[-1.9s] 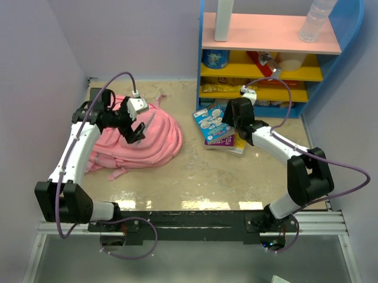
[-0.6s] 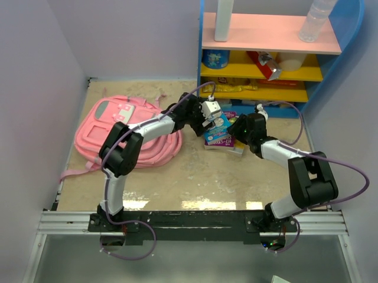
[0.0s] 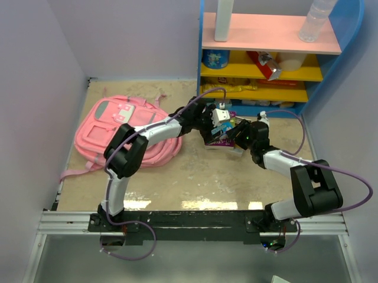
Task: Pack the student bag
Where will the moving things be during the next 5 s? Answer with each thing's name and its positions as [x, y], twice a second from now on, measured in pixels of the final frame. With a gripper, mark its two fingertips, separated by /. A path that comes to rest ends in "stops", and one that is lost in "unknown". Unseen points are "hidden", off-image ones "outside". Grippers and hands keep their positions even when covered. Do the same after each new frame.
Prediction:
blue book: [217, 123] [216, 121] [215, 125] [217, 126] [224, 128] stops
robot's left gripper: [215, 122]/[220, 140] [217, 128]/[220, 145] [200, 118]/[205, 134] [188, 115]/[196, 131] [197, 109]/[204, 126] [210, 111]/[216, 128] [210, 111]/[216, 128] [210, 111]/[216, 128] [210, 111]/[216, 128] [210, 112]/[215, 129] [196, 118]/[202, 136]
robot's right gripper: [227, 132]/[235, 137] [229, 130]/[234, 134] [229, 127]/[232, 129] [234, 129]/[237, 131] [241, 133]/[244, 135] [241, 133]/[251, 141] [235, 136]/[247, 147] [224, 137]/[234, 148] [227, 132]/[235, 142] [231, 132]/[234, 136] [236, 129]/[238, 132]

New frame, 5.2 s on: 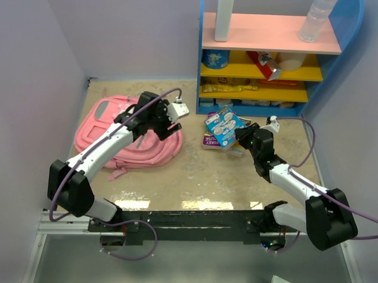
pink backpack: [128, 131] [128, 131] [127, 130] [129, 128] [141, 128] [145, 130] stops
blue book: [226, 127] [224, 129] [223, 131] [212, 133] [202, 127] [176, 143] hidden [162, 134] hidden hidden [156, 134]
robot's left gripper: [166, 118]/[173, 133] [151, 127]/[161, 144] [152, 135]/[155, 141] [152, 127]/[152, 128] [157, 119]/[158, 119] [153, 114]/[153, 115] [154, 116]/[155, 117] [149, 115]/[149, 116] [150, 118]/[151, 118] stops
robot's right gripper: [236, 130]/[239, 132] [235, 132]/[238, 133] [234, 133]/[237, 134] [226, 132]/[228, 134] [213, 127]/[215, 128] [186, 135]/[188, 137] [163, 123]/[165, 125] [159, 126]/[169, 131] [173, 133]/[184, 137] [159, 137]/[164, 138] [162, 142]/[177, 143]

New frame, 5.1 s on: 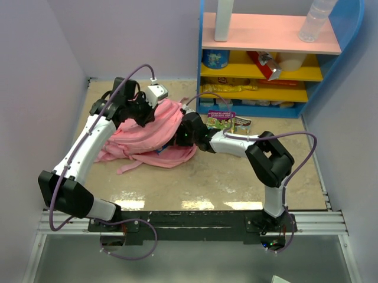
robot's left gripper: [154, 118]/[154, 118] [154, 118]/[154, 118] [151, 117]/[151, 117] [153, 117]/[153, 118] [153, 119]/[154, 119] [152, 118]/[153, 119] [156, 121]/[156, 122] [161, 105]/[163, 108] [161, 109]/[163, 112] [163, 130]/[165, 133] [174, 140]/[179, 158]
robot's right gripper: [164, 142]/[176, 142] [170, 141]/[172, 141] [163, 139]/[174, 139] [183, 139]/[183, 139] [171, 129]/[171, 129] [173, 131]/[179, 133] [211, 126]/[220, 130] [225, 144]/[240, 154] [220, 144]/[230, 155] [223, 138]/[229, 149] [224, 133]/[233, 144]

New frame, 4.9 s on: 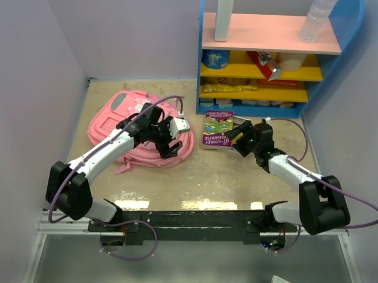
pink backpack: [141, 129] [140, 129] [139, 128] [138, 126] [137, 121] [139, 122] [141, 124] [143, 125] stops
purple book: [217, 130] [216, 130] [214, 130] [213, 130] [211, 131] [207, 128] [202, 124] [188, 133] [177, 134] [169, 132] [166, 130]
robot's left gripper: [171, 138]/[177, 155] [168, 134]/[175, 153] [153, 115]/[165, 133] [152, 128]/[162, 146] [155, 134]/[155, 135] [155, 124]/[155, 124] [152, 119]/[153, 120] stops
robot's right gripper: [225, 133]/[233, 144] [223, 133]/[231, 143] [221, 133]/[226, 140] [221, 134]/[226, 140] [221, 137]/[223, 140] [221, 137]/[223, 140] [215, 125]/[216, 127] [198, 141]/[199, 143] [190, 137]/[191, 139] [177, 124]/[179, 126] [184, 122]/[191, 124]

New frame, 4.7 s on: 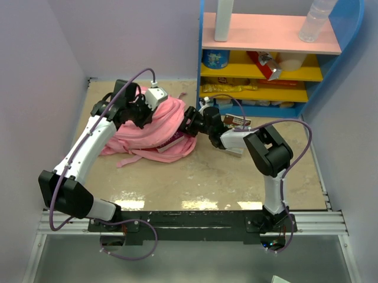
yellow book: [233, 135] [233, 135] [233, 135] [233, 135] [233, 135] [233, 135] [233, 135] [233, 135] [231, 134] [226, 137] [220, 143]
robot's right gripper: [172, 123]/[179, 128] [188, 124]/[189, 124] [183, 144]/[183, 144] [177, 134]/[177, 134] [164, 132]/[164, 132] [177, 129]/[183, 133] [226, 117]/[239, 127] [243, 131]/[256, 141] [242, 129]/[246, 133] [241, 132]/[241, 133] [232, 131]/[232, 132]

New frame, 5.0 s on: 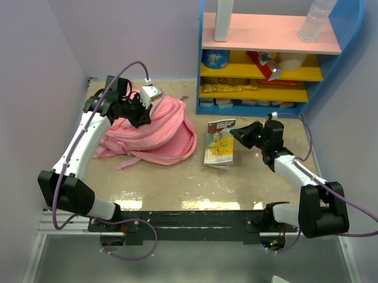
yellow book: [220, 143] [200, 140] [181, 137] [162, 133] [161, 133] [161, 133] [161, 133] [161, 132] [161, 129] hidden hidden
robot's right gripper: [231, 132]/[231, 132] [210, 131]/[210, 131] [188, 123]/[188, 124] [169, 121]/[171, 124] [174, 131]/[181, 136] [180, 147]/[182, 148] [177, 155]/[177, 155] [171, 152]/[171, 152] [169, 133]/[169, 133] [168, 133]/[169, 134] [194, 139]/[195, 139]

